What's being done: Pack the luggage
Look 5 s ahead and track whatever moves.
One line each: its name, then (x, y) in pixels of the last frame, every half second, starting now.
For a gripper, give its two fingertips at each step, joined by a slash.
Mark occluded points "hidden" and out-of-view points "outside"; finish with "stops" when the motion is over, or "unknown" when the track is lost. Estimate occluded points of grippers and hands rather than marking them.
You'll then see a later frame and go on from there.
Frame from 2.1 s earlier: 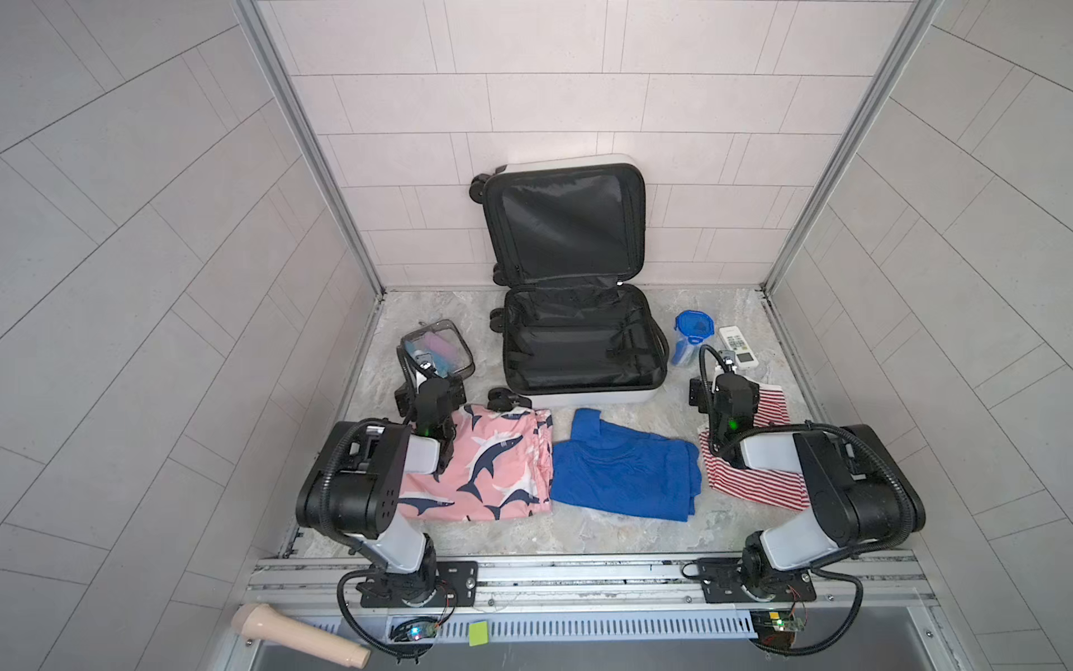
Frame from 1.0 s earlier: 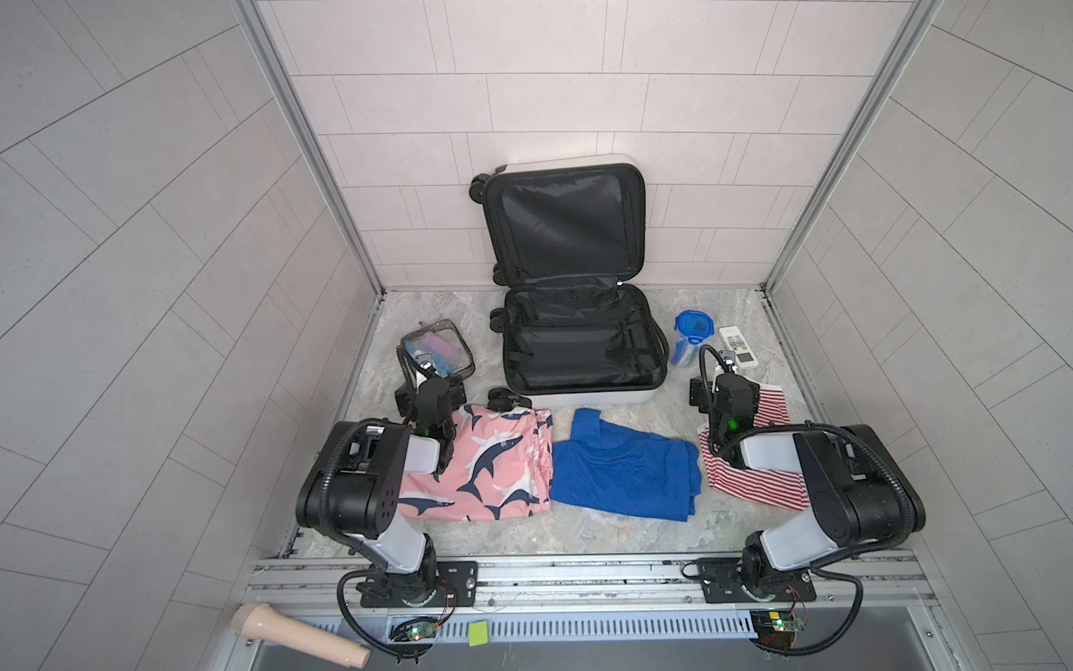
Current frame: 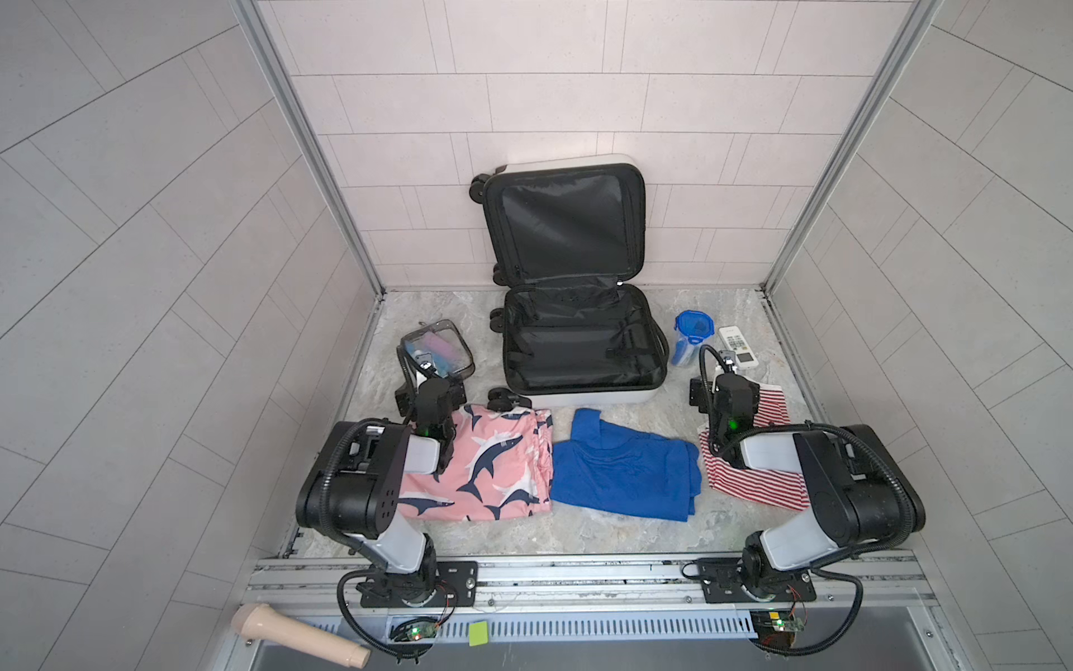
folded blue shirt: (625, 468) (625, 468) (625, 468) (625, 468) (625, 468) (625, 468) (624, 468) (629, 466) (647, 465) (649, 465) (639, 439)
left gripper: (434, 399)/(444, 399) (434, 399)/(444, 399) (427, 388)/(441, 386) (439, 357)/(453, 366) (545, 426)/(545, 448) (587, 458)/(583, 480) (585, 456)/(583, 475) (587, 453)/(585, 470) (600, 451)/(599, 470) (613, 457)/(612, 466) (607, 435)/(607, 442)
right gripper: (713, 396)/(723, 396) (713, 396)/(723, 396) (718, 388)/(731, 388) (728, 377)/(741, 367) (702, 436)/(711, 418) (679, 480)/(689, 463) (667, 475)/(677, 460) (684, 468)/(686, 461) (697, 465)/(699, 458) (695, 463)/(696, 457) (682, 438)/(683, 431)

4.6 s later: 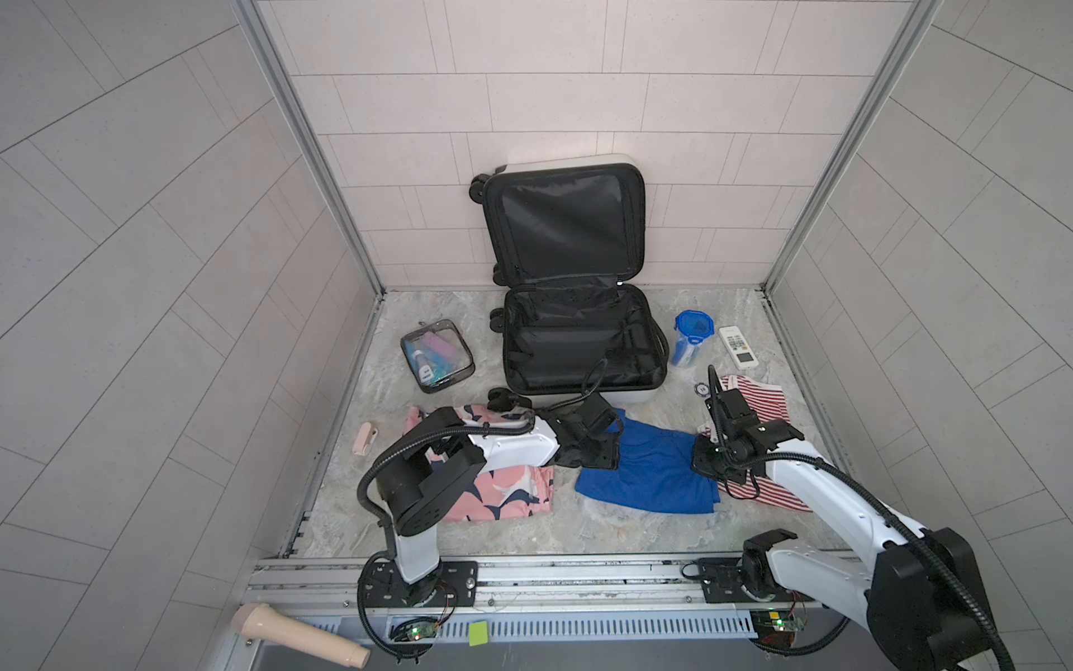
folded blue shirt: (649, 465) (636, 432) (624, 400) (607, 367) (580, 342) (577, 351) stops
left gripper: (615, 458)/(615, 465) (605, 429)/(605, 436) (595, 400)/(595, 407) (579, 370)/(579, 377) (548, 342)/(550, 348) (548, 349)/(552, 354) (548, 352)/(551, 357) (543, 350)/(549, 360) (540, 348)/(547, 361) (531, 341)/(536, 357) (520, 334)/(524, 353)
right gripper: (694, 463)/(696, 456) (679, 431)/(680, 425) (663, 399)/(663, 393) (643, 365)/(643, 358) (615, 330)/(615, 323) (615, 335)/(615, 329) (611, 339)/(611, 333) (614, 339)/(610, 328) (621, 332)/(614, 319) (611, 351)/(607, 334) (598, 376)/(596, 356)

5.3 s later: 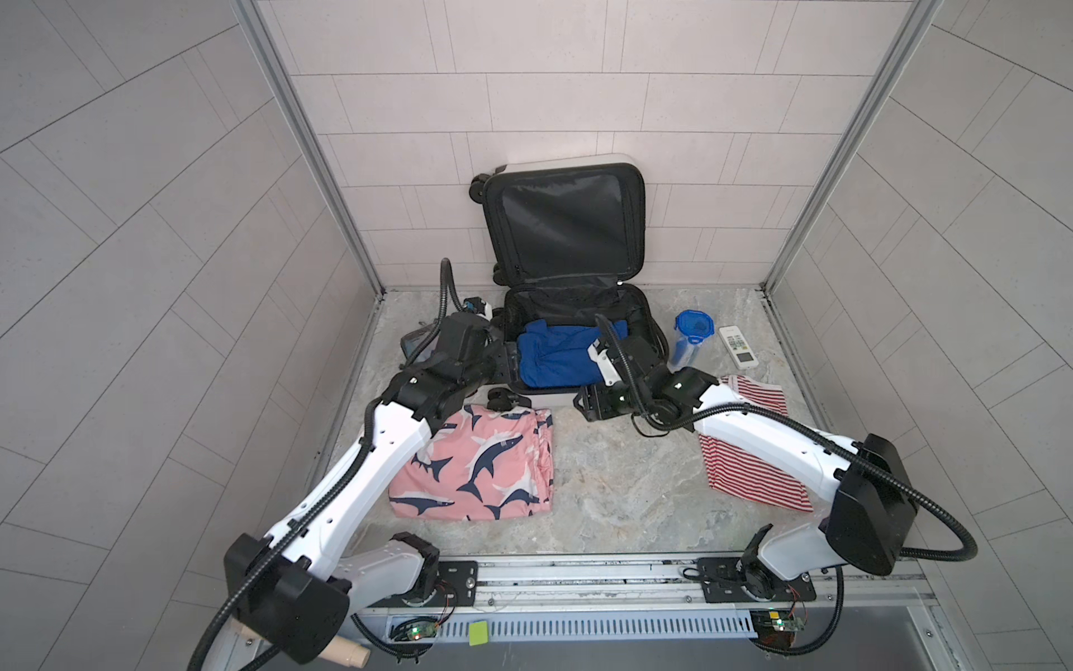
pink shark-print garment: (476, 463) (476, 463) (476, 463) (480, 465) (484, 468) (524, 470) (574, 463) (577, 463) (580, 462) (580, 458) (583, 441)
left gripper: (505, 361)/(508, 381) (506, 398)/(506, 418) (498, 436)/(498, 453) (497, 437)/(497, 454) (496, 438)/(496, 454) (502, 441)/(502, 460) (513, 450)/(513, 470) (527, 462)/(527, 480) (538, 468)/(538, 478) (537, 460)/(537, 468) (538, 444)/(538, 451)
right gripper: (578, 418)/(575, 398) (553, 466)/(550, 446) (538, 476)/(535, 458) (542, 474)/(539, 461) (546, 472)/(544, 464) (589, 471)/(587, 464) (634, 463)/(634, 457) (634, 464)/(634, 458) (631, 461)/(631, 455) (633, 453)/(633, 447) (637, 437)/(637, 430)

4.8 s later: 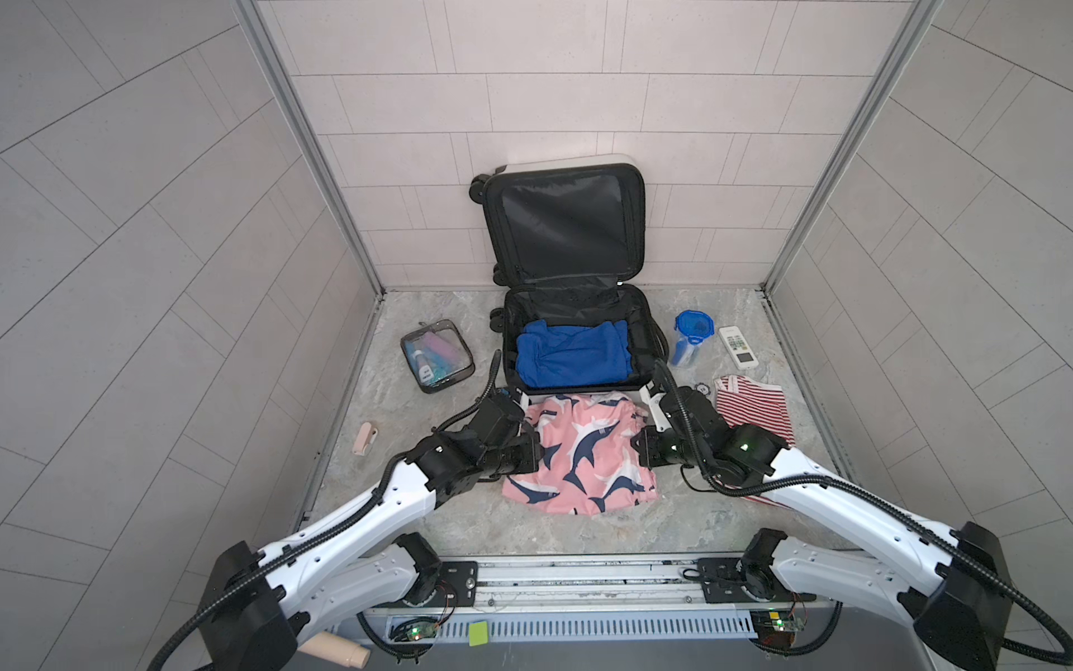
pink shark-print garment: (580, 455) (589, 414) (591, 361) (589, 330) (582, 339) (581, 345) stops
left gripper: (536, 455)/(536, 461) (542, 420)/(542, 427) (555, 362)/(556, 368) (559, 327)/(560, 333) (553, 328)/(555, 335) (545, 341)/(548, 347) (538, 348)/(543, 358) (531, 336)/(537, 349) (537, 329)/(544, 343) (542, 351)/(549, 361) (543, 350)/(550, 361)
right gripper: (634, 448)/(634, 441) (644, 412)/(644, 405) (639, 354)/(639, 348) (630, 319)/(630, 312) (624, 324)/(624, 318) (625, 332)/(624, 325) (628, 339)/(623, 329) (630, 332)/(624, 319) (622, 333)/(615, 320) (616, 350)/(609, 338) (614, 357)/(607, 343)

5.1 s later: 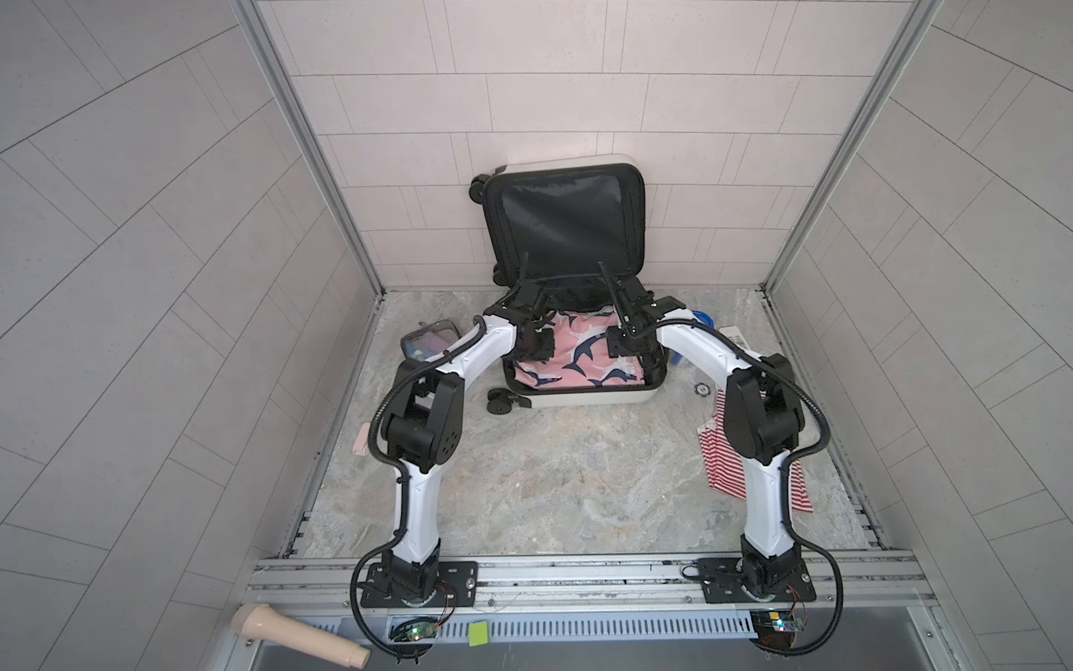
red and white striped top: (753, 445) (753, 445) (753, 445) (750, 445) (748, 446) (708, 450) (690, 450) (689, 450) (689, 451) (649, 468) (614, 468)
left gripper: (543, 349)/(550, 361) (531, 333)/(534, 353) (577, 408)/(572, 429) (586, 419)/(580, 441) (595, 431)/(588, 453) (585, 441)/(578, 463) (578, 442)/(571, 465) (573, 439)/(568, 462) (563, 439)/(558, 461) (545, 441)/(542, 463) (543, 448)/(543, 470)
right gripper: (614, 357)/(607, 344) (662, 376)/(659, 356) (696, 445)/(694, 426) (697, 459)/(697, 446) (699, 473)/(699, 466) (654, 468)/(654, 461) (638, 477)/(635, 461) (645, 498)/(637, 481) (644, 498)/(639, 490) (600, 492)/(597, 485) (543, 466)/(542, 458)

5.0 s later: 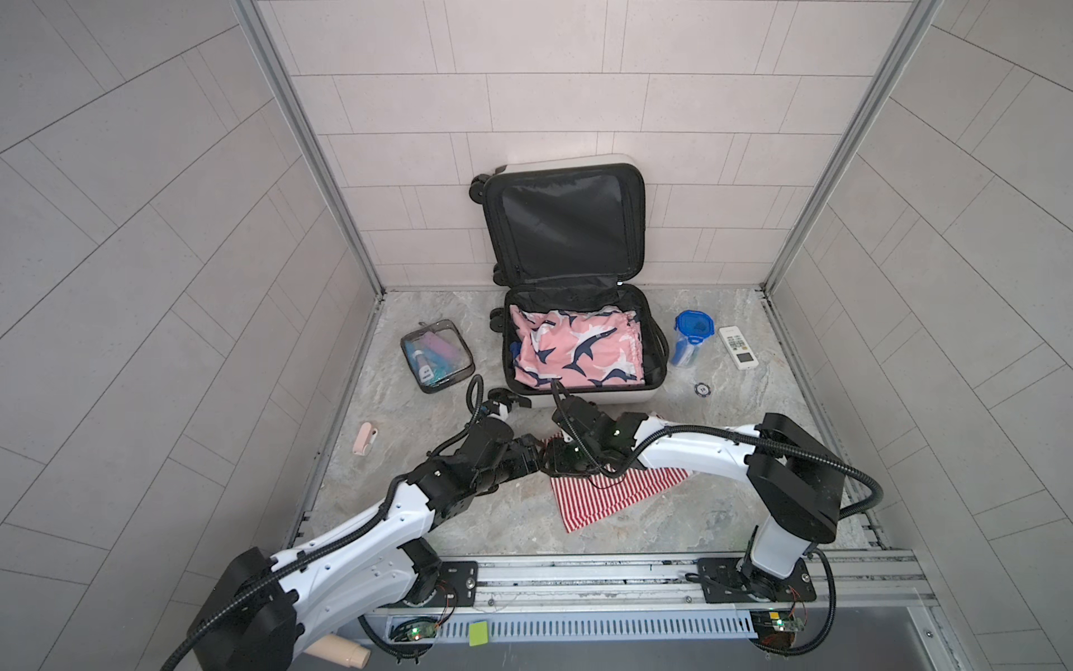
red and white striped top: (614, 468) (614, 468) (616, 468) (623, 465) (627, 461) (623, 456) (620, 448) (620, 429) (604, 381) (580, 341) (574, 342)
left gripper: (543, 448)/(543, 470) (550, 458)/(553, 478) (565, 460)/(568, 479) (576, 459)/(578, 475) (582, 458)/(583, 468) (589, 454)/(589, 460) (592, 441)/(592, 448) (593, 418)/(593, 424) (580, 367)/(580, 374) (559, 330)/(559, 337) (547, 330)/(548, 337)
right gripper: (543, 466)/(542, 458) (574, 462)/(571, 445) (638, 456)/(636, 437) (665, 452)/(665, 435) (662, 449)/(663, 438) (657, 448)/(658, 441) (654, 440)/(655, 433) (654, 414)/(654, 408) (639, 371)/(639, 364) (614, 326)/(614, 319) (606, 326)/(606, 320)

